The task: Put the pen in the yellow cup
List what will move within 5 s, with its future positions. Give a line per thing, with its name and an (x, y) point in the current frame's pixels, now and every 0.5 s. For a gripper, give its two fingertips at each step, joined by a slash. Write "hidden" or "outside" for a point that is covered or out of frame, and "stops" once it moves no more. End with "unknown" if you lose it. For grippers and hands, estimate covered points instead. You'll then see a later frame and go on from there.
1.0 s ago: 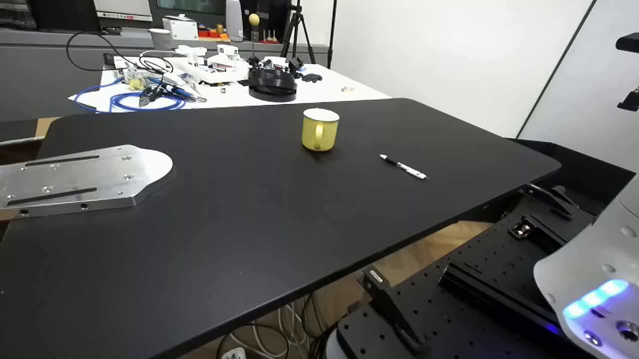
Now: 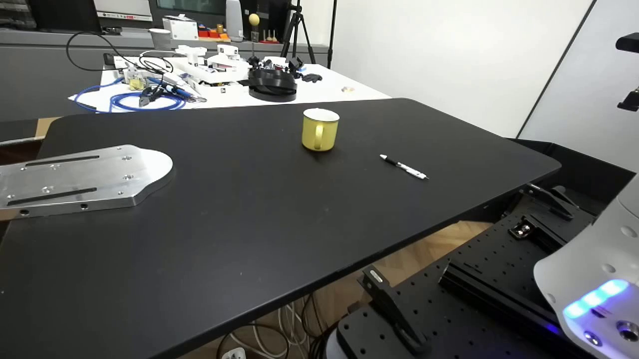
gripper: outside outside outside (451, 26)/(445, 26) (432, 68)/(421, 71) (430, 86)/(415, 90) (427, 104)/(412, 110) (422, 131)/(408, 139) (415, 145)/(401, 156) (413, 159)/(400, 169) (409, 167)/(403, 171)

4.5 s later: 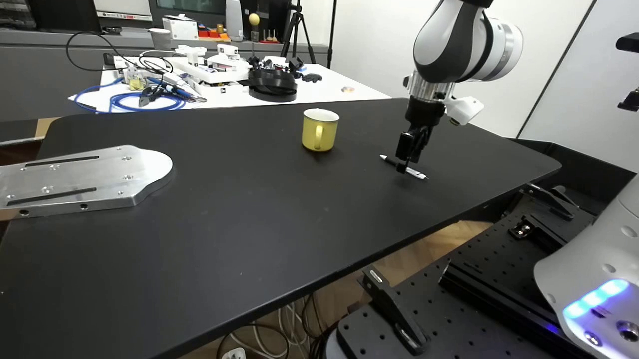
black and white pen: (403, 167) (407, 167) (410, 164) (414, 139) (401, 113) (373, 87) (344, 78) (331, 87) (326, 109) (321, 130) (321, 131)
gripper: (412, 160)/(400, 170) (409, 167)/(403, 171) (414, 170)/(411, 172) (421, 147)/(417, 147) (409, 114)/(404, 114) (378, 91)/(372, 90) (343, 76)/(337, 74) (330, 88)/(325, 85) (329, 99)/(324, 97) (332, 68)/(311, 55) (346, 37)/(314, 13)

